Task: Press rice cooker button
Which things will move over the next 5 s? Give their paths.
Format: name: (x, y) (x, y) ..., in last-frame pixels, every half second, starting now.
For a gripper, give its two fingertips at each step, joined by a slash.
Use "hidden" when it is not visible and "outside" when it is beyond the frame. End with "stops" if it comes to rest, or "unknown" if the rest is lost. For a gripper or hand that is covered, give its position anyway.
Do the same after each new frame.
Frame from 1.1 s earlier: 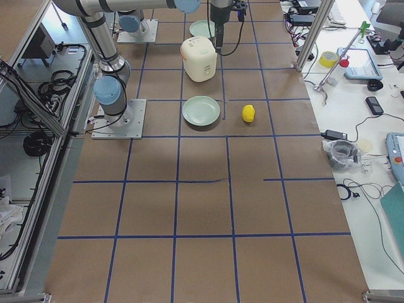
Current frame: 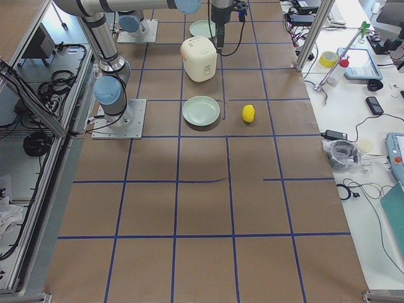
black robot gripper: (220, 51)/(220, 50) (220, 53)/(220, 52) (219, 52)/(219, 51) (219, 51)/(219, 49) (217, 49)/(217, 47) (213, 46)/(213, 45) (209, 43)/(209, 42) (207, 46)/(207, 45) (206, 50)/(206, 49) stops

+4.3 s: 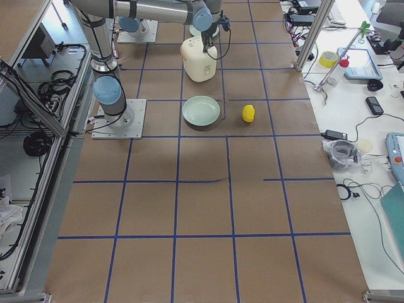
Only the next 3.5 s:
cream rice cooker: (199, 59) (199, 58) (199, 58) (199, 55) (198, 48) stops
black robot gripper: (205, 52)/(205, 51) (206, 52)/(206, 50) (206, 51)/(206, 50) (211, 46)/(211, 44) (220, 36)/(220, 35) (222, 42)/(222, 41) (222, 47)/(222, 46) (221, 49)/(221, 47)

